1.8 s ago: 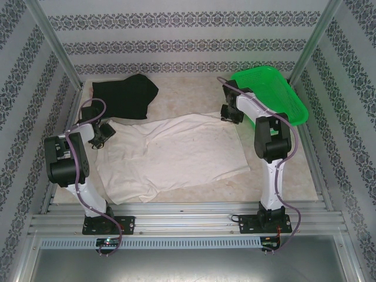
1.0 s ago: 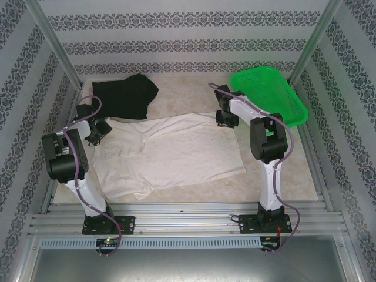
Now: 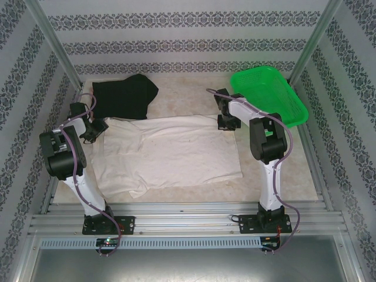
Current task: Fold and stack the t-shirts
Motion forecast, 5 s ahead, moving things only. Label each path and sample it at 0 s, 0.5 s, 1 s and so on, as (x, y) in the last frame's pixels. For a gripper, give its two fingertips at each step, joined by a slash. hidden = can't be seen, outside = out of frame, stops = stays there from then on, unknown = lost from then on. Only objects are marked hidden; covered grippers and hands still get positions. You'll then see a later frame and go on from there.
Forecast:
left gripper: (103, 126)/(102, 127) (110, 139)/(103, 146) (116, 152)/(104, 165) (122, 166)/(106, 184) (120, 172)/(108, 185) (118, 179)/(111, 186) (116, 183)/(114, 186) (117, 173)/(114, 176) (118, 164)/(115, 167) (120, 154)/(116, 159) (125, 144)/(116, 156)
right gripper: (226, 125)/(229, 126) (226, 141)/(236, 143) (226, 156)/(243, 161) (227, 172)/(250, 179) (228, 172)/(247, 178) (229, 171)/(244, 177) (230, 170)/(242, 175) (232, 167)/(241, 171) (233, 164)/(240, 166) (234, 163)/(240, 166) (232, 168)/(241, 172)

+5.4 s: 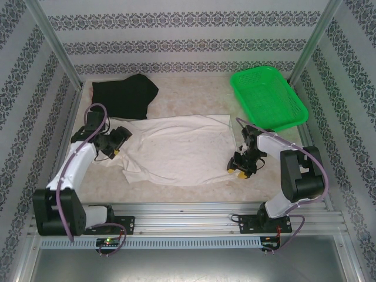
white t-shirt: (166, 150) (166, 150) (165, 149) (164, 147) (164, 144) (163, 142) stops
left gripper: (129, 136)/(116, 153) (132, 161)/(122, 178) (131, 165)/(126, 175) (130, 164)/(127, 169) (130, 162)/(124, 171) (129, 159)/(121, 173) (125, 153)/(120, 166) (123, 153)/(120, 163) (122, 154)/(120, 158) (122, 153)/(118, 160) (122, 152)/(117, 163)
right gripper: (230, 172)/(241, 176) (229, 172)/(240, 177) (231, 168)/(237, 171) (232, 163)/(235, 164) (231, 159)/(234, 160) (231, 154)/(234, 155) stops

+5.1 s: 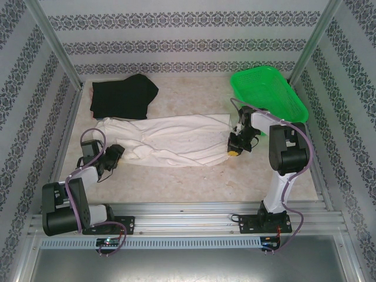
white t-shirt: (163, 141) (163, 141) (163, 141) (163, 141) (163, 141) (163, 141) (163, 143) (163, 148) (163, 151) (161, 144) (161, 144)
left gripper: (122, 152)/(116, 163) (123, 152)/(117, 160) (123, 153)/(118, 158) (122, 154)/(119, 158) (121, 155)/(118, 158) (114, 153)/(113, 155) (107, 156)/(105, 158) (102, 170)/(101, 173) (99, 177)/(97, 180) (99, 156)/(97, 159) (100, 151)/(98, 153)
right gripper: (231, 153)/(234, 155) (231, 153)/(234, 155) (231, 153)/(234, 155) (231, 153)/(234, 155) (231, 153)/(234, 155) (232, 153)/(235, 154) (235, 155)/(238, 156) (238, 163)/(241, 164) (240, 166)/(243, 167) (237, 151)/(240, 152) (235, 146)/(238, 147)

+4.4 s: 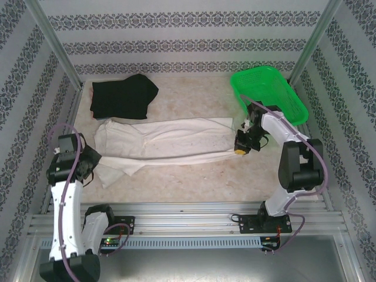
left gripper: (99, 157)/(97, 160) (100, 152)/(98, 154) (101, 146)/(99, 148) (103, 140)/(101, 142) (105, 130)/(103, 132) (109, 125)/(107, 127) (114, 123)/(111, 127) (117, 121)/(107, 133) (126, 131)/(116, 147) (134, 144)/(129, 155) (135, 143)/(133, 147)
right gripper: (237, 152)/(240, 153) (235, 147)/(238, 148) (234, 142)/(237, 143) (232, 139)/(235, 139) (232, 139)/(235, 140) (232, 140)/(235, 140) (231, 140)/(236, 141) (224, 129)/(239, 133) (211, 125)/(229, 128) (203, 128)/(220, 129) (204, 129)/(221, 130)

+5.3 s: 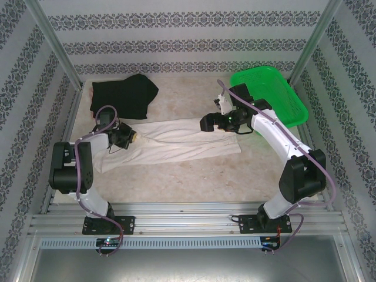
left gripper: (136, 135)/(135, 139) (140, 120)/(135, 135) (126, 141)/(116, 154) (122, 150)/(117, 156) (121, 150)/(117, 156) (121, 150)/(117, 156) (121, 149)/(117, 156) (120, 149)/(115, 156) (119, 148)/(113, 156) (113, 140)/(105, 152) (100, 123)/(89, 141)
right gripper: (204, 129)/(222, 130) (204, 131)/(222, 132) (201, 146)/(221, 147) (204, 146)/(224, 148) (206, 131)/(225, 136) (208, 122)/(226, 128) (208, 113)/(225, 122) (208, 111)/(225, 120) (208, 113)/(225, 121) (215, 106)/(231, 114) (231, 100)/(247, 107)

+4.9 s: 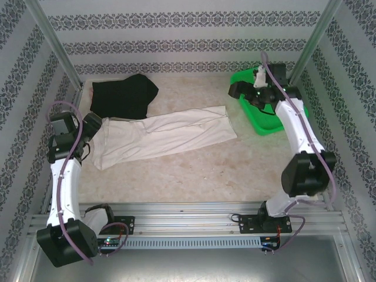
white t-shirt: (161, 135) (161, 135) (163, 134) (175, 135) (194, 139) (187, 139) stops
left gripper: (100, 120)/(88, 138) (103, 131)/(92, 150) (125, 134)/(120, 140) (149, 121)/(147, 123) (184, 102)/(183, 105) (179, 94)/(177, 96) (176, 67)/(170, 75) (174, 60)/(162, 74) (167, 160)/(159, 171) (166, 182)/(160, 191) (166, 184)/(160, 192)
right gripper: (232, 95)/(248, 102) (227, 120)/(243, 128) (210, 127)/(217, 130) (205, 146)/(210, 147) (197, 170)/(200, 171) (183, 178)/(188, 179) (186, 171)/(195, 173) (201, 163)/(215, 167) (212, 184)/(225, 190) (205, 186)/(217, 191) (203, 188)/(215, 193)

